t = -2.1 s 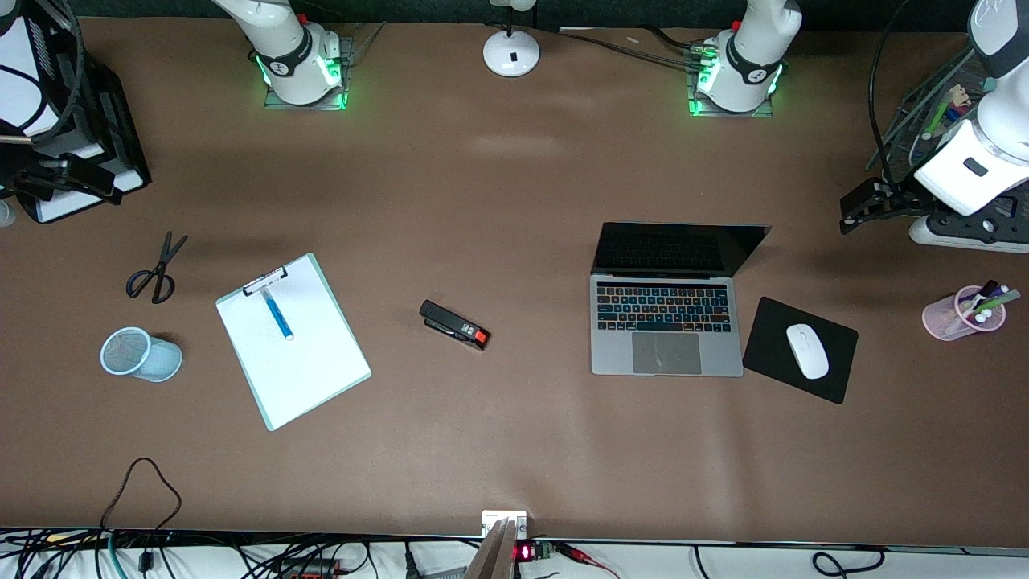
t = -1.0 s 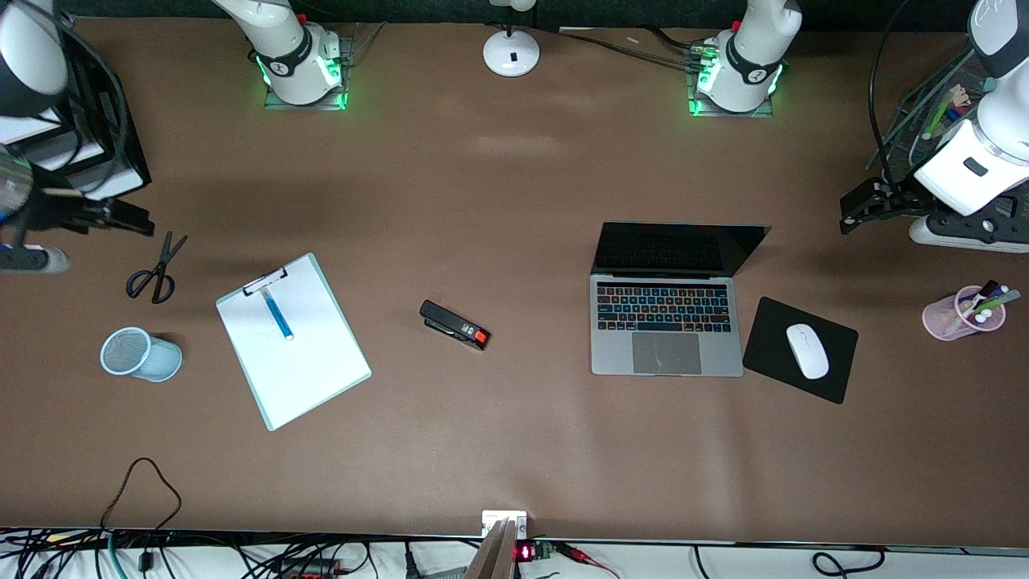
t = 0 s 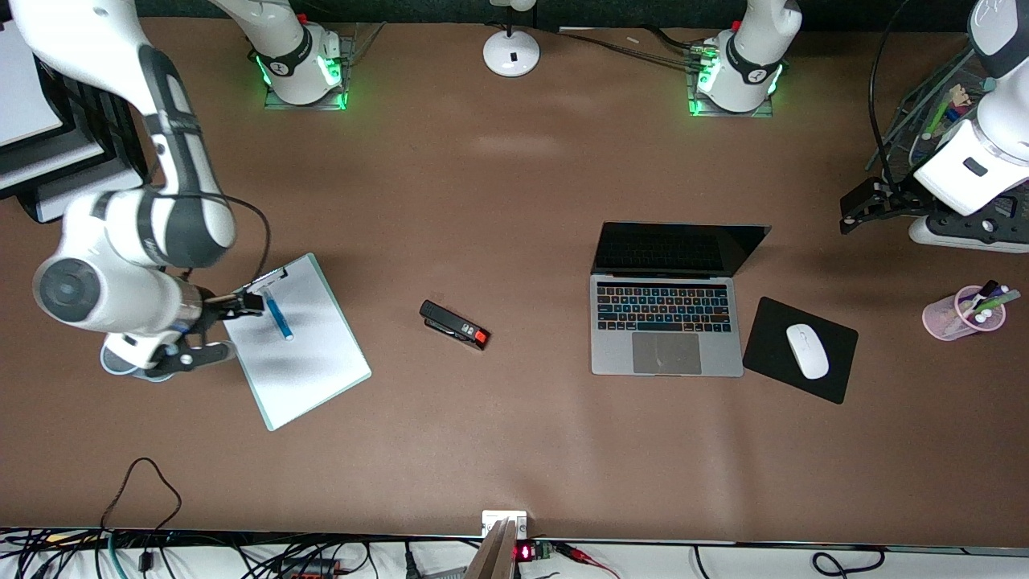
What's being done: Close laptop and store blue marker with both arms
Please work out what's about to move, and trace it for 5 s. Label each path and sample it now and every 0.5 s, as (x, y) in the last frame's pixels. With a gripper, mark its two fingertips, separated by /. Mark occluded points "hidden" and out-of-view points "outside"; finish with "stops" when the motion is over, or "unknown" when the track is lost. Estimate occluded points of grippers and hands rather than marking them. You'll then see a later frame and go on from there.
blue marker: (276, 314) (276, 314) (276, 314) (276, 314) (276, 314) (276, 314) (276, 314) hidden hidden hidden (146, 348)
robot's left gripper: (842, 230)/(905, 236) (839, 227)/(902, 233) (839, 228)/(874, 232) (849, 232)/(849, 232) (803, 211)/(803, 211) (752, 193)/(752, 193) (691, 189)/(691, 189) (686, 207)/(686, 207) (679, 220)/(679, 221) (686, 243)/(686, 243) (684, 271)/(684, 271)
robot's right gripper: (207, 323)/(255, 312) (234, 345)/(277, 328) (252, 347)/(282, 333) (262, 347)/(288, 334) (265, 345)/(289, 333) (270, 342)/(289, 332) (275, 340)/(287, 334) (276, 343)/(283, 340) (256, 366)/(265, 361) (205, 365)/(213, 358) (168, 364)/(174, 356)

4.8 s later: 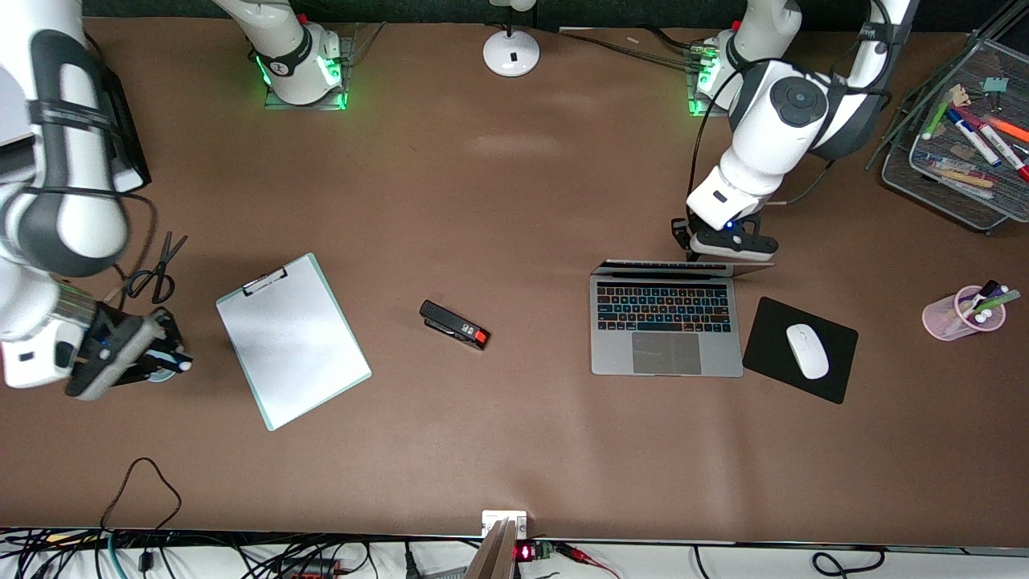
blue marker: (159, 355) (129, 337) (104, 325) (98, 330) (100, 328) (105, 329) (115, 335) (125, 341) (135, 345) stops
robot's left gripper: (687, 259)/(687, 259) (685, 291)/(686, 291) (685, 319)/(686, 319) (684, 340)/(684, 340) (679, 354)/(679, 354) (671, 363)/(671, 363) (668, 364)/(668, 364) (672, 367)/(673, 367) (704, 349)/(704, 349) (740, 295)/(746, 295) (727, 264)/(770, 269)
robot's right gripper: (181, 368)/(188, 360) (148, 353)/(153, 343) (113, 333)/(118, 323) (103, 338)/(108, 329) (109, 338)/(114, 329) (109, 333)/(113, 324) (126, 334)/(130, 326) (128, 340)/(132, 332) (142, 342)/(145, 334) (140, 345)/(144, 337) (129, 358)/(143, 325)

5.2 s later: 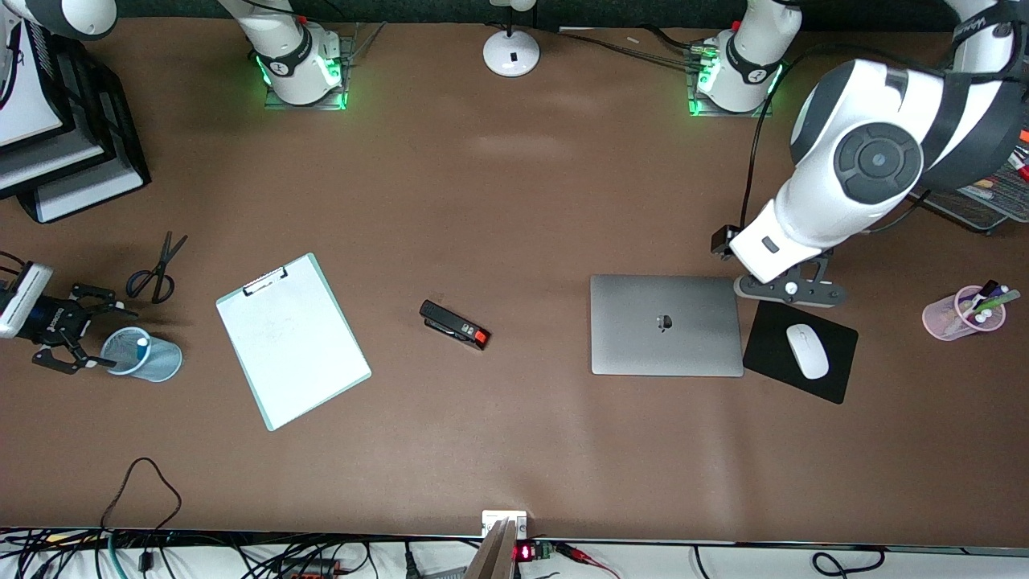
robot's left gripper: (724, 255)/(781, 261) (761, 223)/(823, 232) (819, 195)/(886, 205) (827, 210)/(891, 219) (834, 203)/(898, 211) (835, 203)/(898, 211) (835, 203)/(899, 211) (835, 203)/(898, 211) (835, 203)/(899, 211) (843, 184)/(911, 193) (840, 198)/(906, 206)
robot's right gripper: (118, 363)/(138, 319) (96, 356)/(114, 305) (99, 360)/(116, 304) (140, 358)/(158, 301) (169, 336)/(199, 289) (180, 306)/(225, 278) (162, 264)/(218, 256) (72, 244)/(137, 244) (41, 235)/(108, 237) (43, 218)/(109, 221) (39, 215)/(105, 217)

